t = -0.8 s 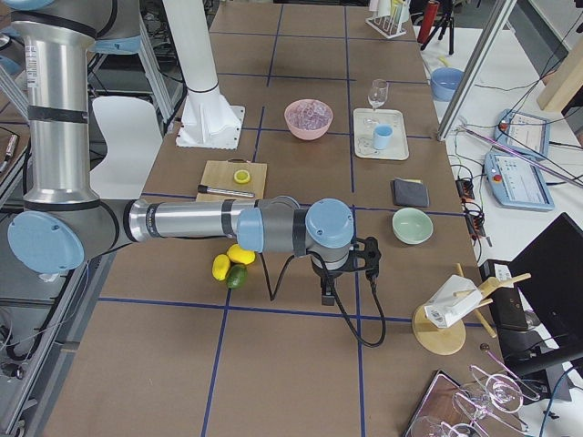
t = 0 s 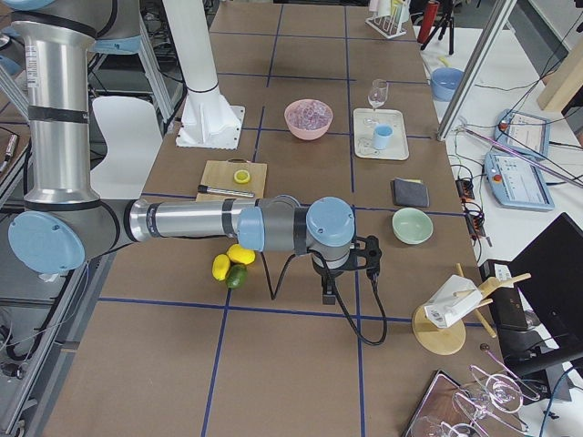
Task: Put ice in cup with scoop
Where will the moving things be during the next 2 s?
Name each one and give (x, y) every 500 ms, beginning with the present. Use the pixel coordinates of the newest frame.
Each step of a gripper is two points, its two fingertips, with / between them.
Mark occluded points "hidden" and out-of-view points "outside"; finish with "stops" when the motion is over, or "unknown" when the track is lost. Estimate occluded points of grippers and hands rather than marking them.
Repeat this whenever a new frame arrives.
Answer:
robot's right gripper: (330, 261)/(329, 295) (329, 262)/(329, 296) (321, 278)/(321, 312) (318, 283)/(317, 318) (318, 284)/(317, 318)

